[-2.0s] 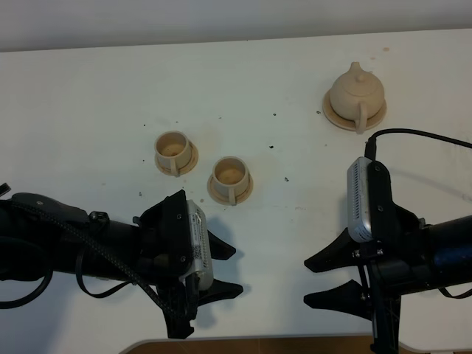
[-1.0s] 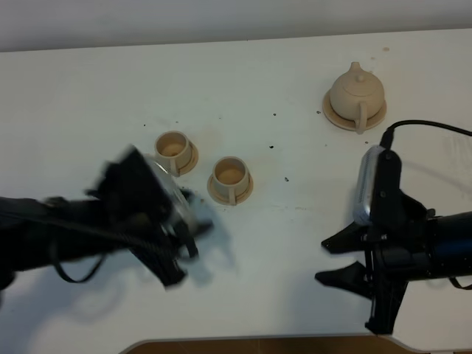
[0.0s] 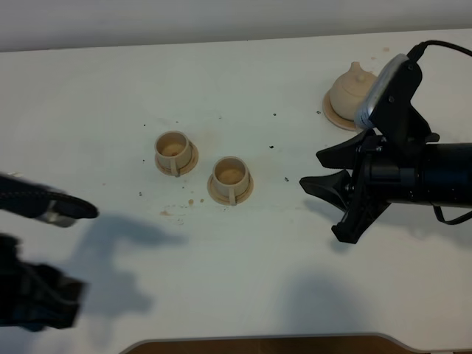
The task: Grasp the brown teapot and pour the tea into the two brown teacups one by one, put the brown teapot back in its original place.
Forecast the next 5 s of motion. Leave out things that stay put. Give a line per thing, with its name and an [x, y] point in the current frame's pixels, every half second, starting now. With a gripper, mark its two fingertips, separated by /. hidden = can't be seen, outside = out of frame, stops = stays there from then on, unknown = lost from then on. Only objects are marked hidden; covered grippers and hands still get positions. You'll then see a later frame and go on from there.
right gripper: [316, 154]/[299, 181] [315, 151]/[298, 178] [314, 150]/[298, 176] [312, 150]/[295, 176] [319, 104]/[297, 125] [328, 70]/[320, 76] [341, 91]/[370, 85] [345, 103]/[373, 100] [345, 105]/[373, 104] [350, 114]/[377, 112] [349, 122]/[375, 121]

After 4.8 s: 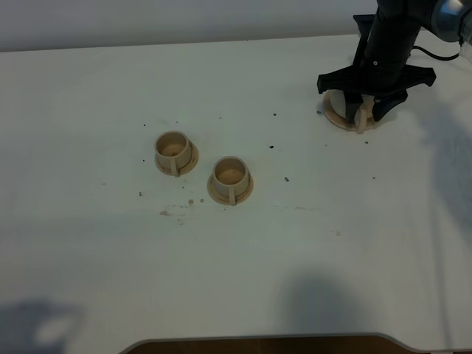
brown teapot: [357, 97] [357, 97] [357, 97] [357, 94] [358, 95] [358, 95] [359, 94] [360, 87] [333, 73] [261, 82] [214, 109]
right gripper: [350, 122]/[376, 121] [348, 121]/[374, 120] [347, 122]/[372, 122] [352, 119]/[377, 117] [361, 122]/[386, 119] [363, 120]/[384, 117] [366, 119]/[381, 115] [370, 111]/[381, 108] [348, 97]/[358, 93] [289, 102]/[295, 96] [250, 124]/[254, 117]

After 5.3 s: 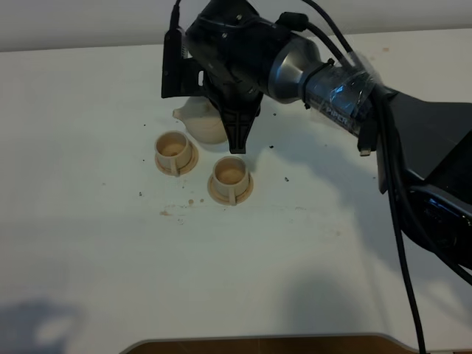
right gripper: [245, 133]/[248, 126] [240, 132]/[243, 126] [241, 124]/[243, 118] [242, 121]/[244, 115] [242, 114]/[244, 108] [239, 104]/[239, 98] [237, 100]/[238, 94] [236, 97]/[236, 91] [232, 94]/[232, 88] [228, 91]/[227, 85] [223, 88]/[222, 83]

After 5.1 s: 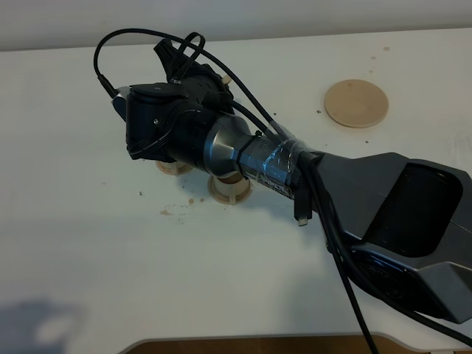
brown teapot: [200, 114] [200, 114] [202, 116] [206, 119] [209, 118] [219, 106] [241, 120] [259, 148] [264, 157] [265, 157] hidden
right gripper: [222, 88]/[221, 82] [222, 88]/[221, 82] [229, 96]/[229, 90] [239, 108]/[240, 102] [244, 124]/[247, 117] [254, 117]/[257, 110] [276, 135]/[279, 128] [295, 159]/[297, 153] [300, 159]/[302, 152] [302, 146]/[303, 140] [298, 134]/[299, 128]

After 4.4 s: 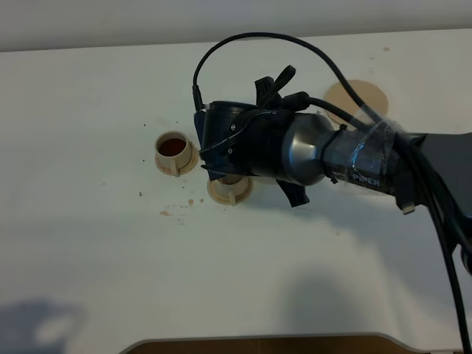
brown teapot: [265, 157] hidden hidden hidden [262, 147] [261, 146] [261, 145] [260, 144] [259, 143] [257, 143] [255, 142]
right gripper: [302, 149]/[304, 142] [299, 136]/[300, 130] [295, 126]/[296, 120] [293, 121]/[293, 115] [291, 116]/[291, 110] [288, 114]/[287, 108] [285, 112]/[284, 106] [283, 110]/[282, 104] [282, 108]/[280, 102] [277, 108]/[275, 102] [272, 107]/[270, 101]

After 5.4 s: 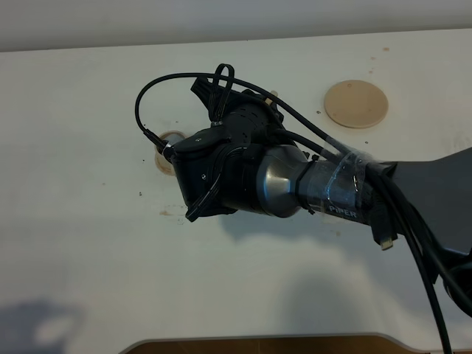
brown teapot: [254, 141] [254, 140] [260, 148] [264, 140] [269, 119] [281, 158] [340, 98] [362, 77] [358, 82] [355, 87] [355, 92]
right gripper: [269, 105]/[266, 100] [269, 103]/[266, 97] [284, 118]/[282, 112] [294, 131]/[295, 125] [307, 131]/[311, 125] [318, 170]/[323, 165] [371, 117]/[377, 111] [388, 99]/[395, 93] [383, 105]/[390, 99] [378, 110]/[385, 104] [374, 114]/[386, 107]

